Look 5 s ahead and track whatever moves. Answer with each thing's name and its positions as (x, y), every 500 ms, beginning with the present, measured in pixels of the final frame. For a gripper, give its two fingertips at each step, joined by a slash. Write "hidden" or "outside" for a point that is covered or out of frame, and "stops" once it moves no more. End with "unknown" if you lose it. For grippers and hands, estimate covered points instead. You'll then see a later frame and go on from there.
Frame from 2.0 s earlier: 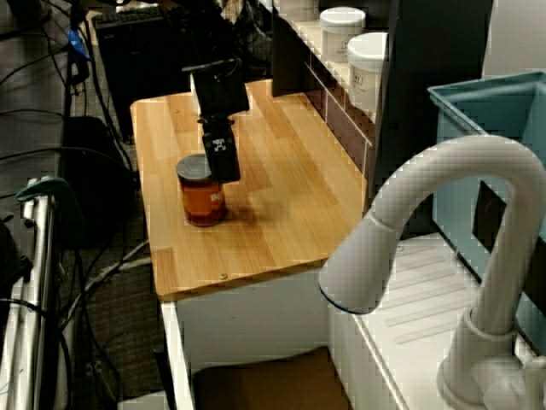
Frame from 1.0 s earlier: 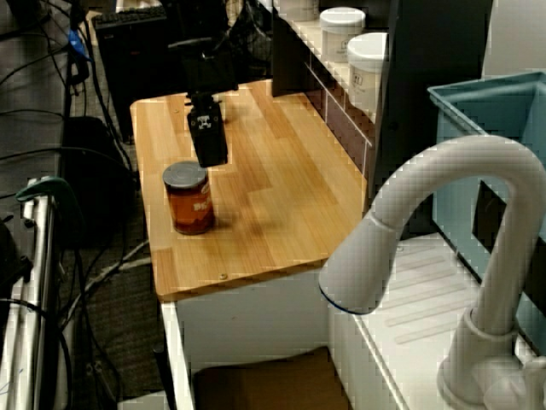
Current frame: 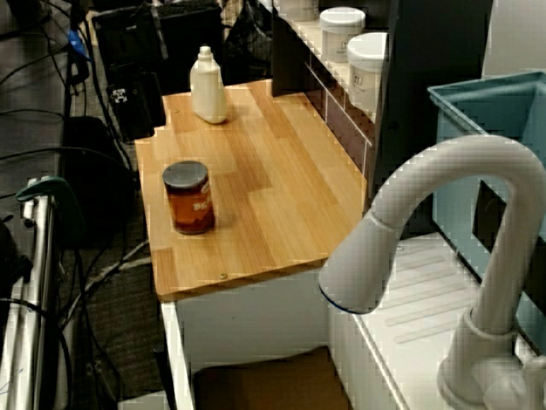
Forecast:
orange sauce jar with grey lid: (189, 198) (190, 198) (195, 198) (211, 199) (227, 195) (240, 189) (254, 183) (259, 181) (259, 181) hidden (259, 181)
black robot gripper: (139, 138)/(153, 126) (141, 168)/(151, 154) (153, 205)/(160, 194) (182, 216)/(185, 208) (196, 206)/(199, 199) (203, 197)/(206, 189) (211, 187)/(214, 179) (229, 203)/(232, 195) (255, 237)/(258, 229) (283, 247)/(284, 239) (301, 243)/(302, 235)

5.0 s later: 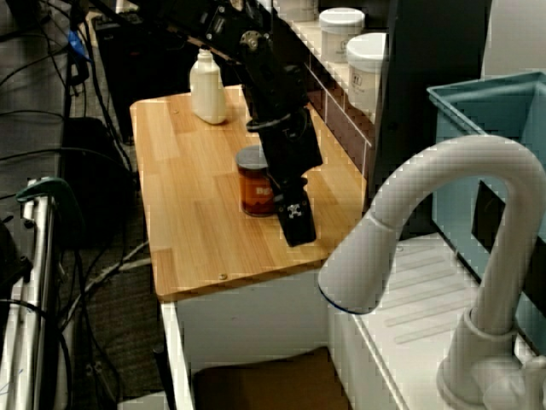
orange sauce jar with grey lid: (259, 181) (233, 164) (208, 152) (190, 142) (174, 137) (168, 135) stops
black robot gripper: (301, 243)/(302, 235) (276, 205)/(276, 199) (243, 173)/(244, 167) (221, 157)/(223, 152) (205, 144)/(207, 139) (203, 131)/(204, 126) (214, 108)/(216, 103) (181, 82)/(186, 78) (148, 76)/(162, 71) (146, 80)/(165, 74) (151, 85)/(171, 77)

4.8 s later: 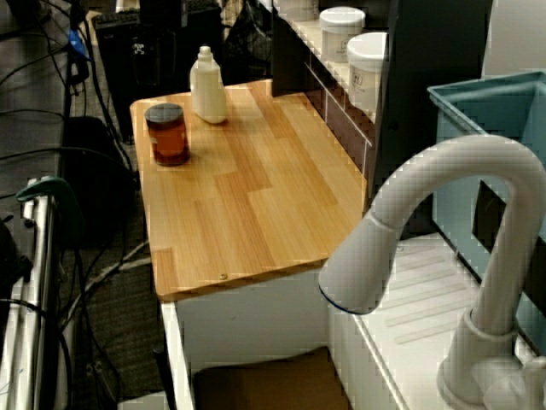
white plastic bottle: (208, 88) (208, 88) (208, 88) (208, 88) (208, 88) (208, 88) (208, 88) (208, 88) (205, 91) (206, 93) (218, 96)
black robot gripper: (147, 85)/(166, 79) (158, 84)/(179, 76) (169, 79)/(197, 66) (175, 62)/(205, 52) (186, 49)/(215, 42) (192, 51)/(221, 46) (194, 65)/(220, 57) (195, 77)/(218, 67) (194, 82)/(213, 71) (196, 87)/(213, 74) (208, 88)/(227, 77)

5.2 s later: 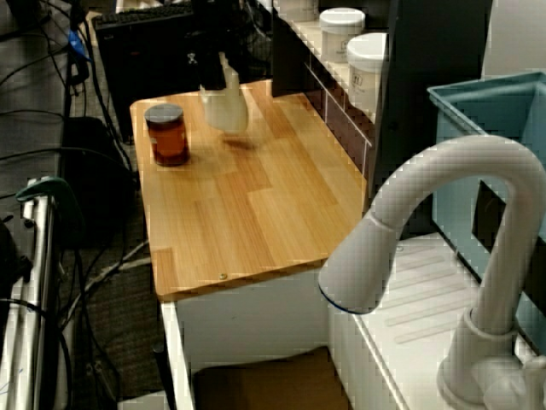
white plastic bottle: (224, 97) (227, 108) (231, 119) (234, 134) (234, 164) (238, 182) (243, 190) (243, 196) stops
black robot gripper: (213, 89)/(232, 78) (216, 100)/(237, 87) (219, 110)/(242, 97) (221, 125)/(247, 111) (220, 157)/(247, 141) (224, 177)/(250, 159) (227, 186)/(254, 165) (221, 190)/(254, 165) (214, 176)/(246, 152) (206, 158)/(235, 136) (195, 138)/(220, 119)

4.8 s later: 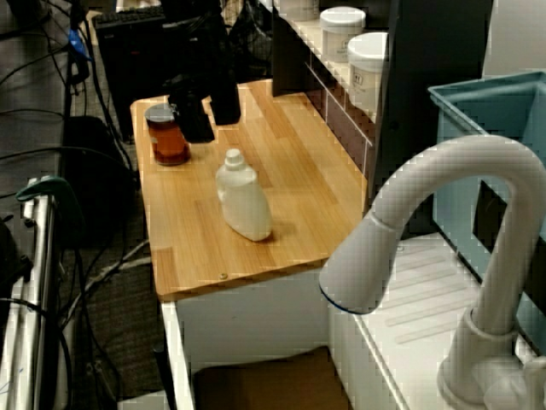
orange sauce jar with grey lid: (168, 135) (168, 135) (168, 135) (168, 135) (168, 135) (168, 135) (168, 135) (170, 135) (177, 134) (192, 131) (213, 134)
black robot gripper: (200, 142)/(228, 123) (187, 132)/(209, 113) (173, 123)/(189, 104) (159, 118)/(170, 99) (154, 110)/(160, 94) (143, 110)/(148, 98) (131, 114)/(135, 106) (138, 127)/(140, 119) (150, 135)/(152, 128) (172, 137)/(174, 130) (195, 138)/(197, 131)

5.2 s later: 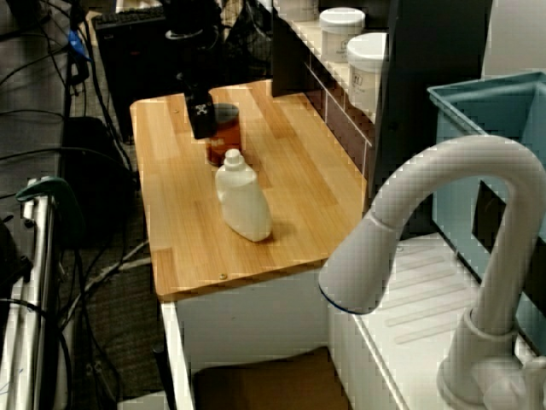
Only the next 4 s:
orange sauce jar with grey lid: (222, 135) (243, 136) (245, 134) (248, 133) stops
black robot gripper: (205, 138)/(206, 131) (227, 136)/(228, 129) (227, 118)/(228, 112) (227, 101)/(228, 95) (234, 89)/(235, 84) (240, 92)/(241, 87) (239, 101)/(240, 96) (242, 112)/(243, 107) (245, 123)/(246, 117)

